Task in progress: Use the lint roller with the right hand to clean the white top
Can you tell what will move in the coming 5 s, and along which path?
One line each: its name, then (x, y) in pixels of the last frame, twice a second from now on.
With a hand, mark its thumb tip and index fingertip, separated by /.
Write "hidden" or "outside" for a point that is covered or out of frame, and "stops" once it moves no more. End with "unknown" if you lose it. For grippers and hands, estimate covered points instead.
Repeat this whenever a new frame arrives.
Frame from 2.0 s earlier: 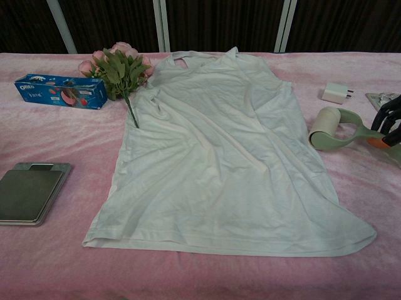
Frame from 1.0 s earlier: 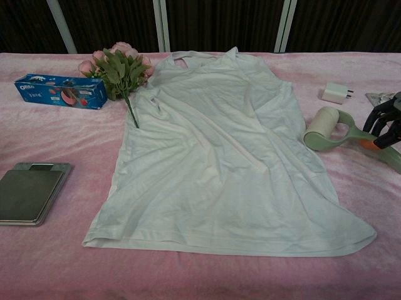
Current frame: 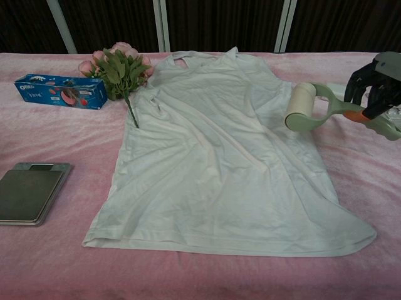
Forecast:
green lint roller: (333, 111) (296, 110) (245, 106) (227, 118) (226, 125) (244, 130) (276, 132) (305, 134) (287, 134) (242, 134) (211, 133)
right robot hand: (366, 116)/(347, 103) (323, 108)/(305, 98) (270, 102)/(255, 93) (247, 114)/(236, 105) (245, 123)/(235, 113) (265, 127)/(253, 117) (301, 129)/(286, 119) (331, 130)/(313, 121) (308, 129)/(292, 121) (262, 129)/(248, 121) (228, 126)/(219, 119)

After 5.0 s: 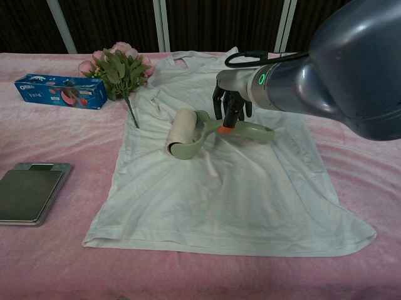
green lint roller: (211, 133) (232, 133) (280, 136) (309, 136) (262, 134) (240, 132) (262, 134) (297, 132) (325, 123) (366, 111) (373, 129)
right robot hand: (228, 126)/(219, 119) (252, 126)/(241, 119) (304, 131)/(288, 123) (333, 130)/(315, 124) (283, 127)/(268, 121) (259, 124)/(247, 118) (282, 127)/(269, 121) (320, 125)/(304, 119) (350, 116)/(332, 110) (395, 104)/(375, 100) (400, 124)/(382, 119)

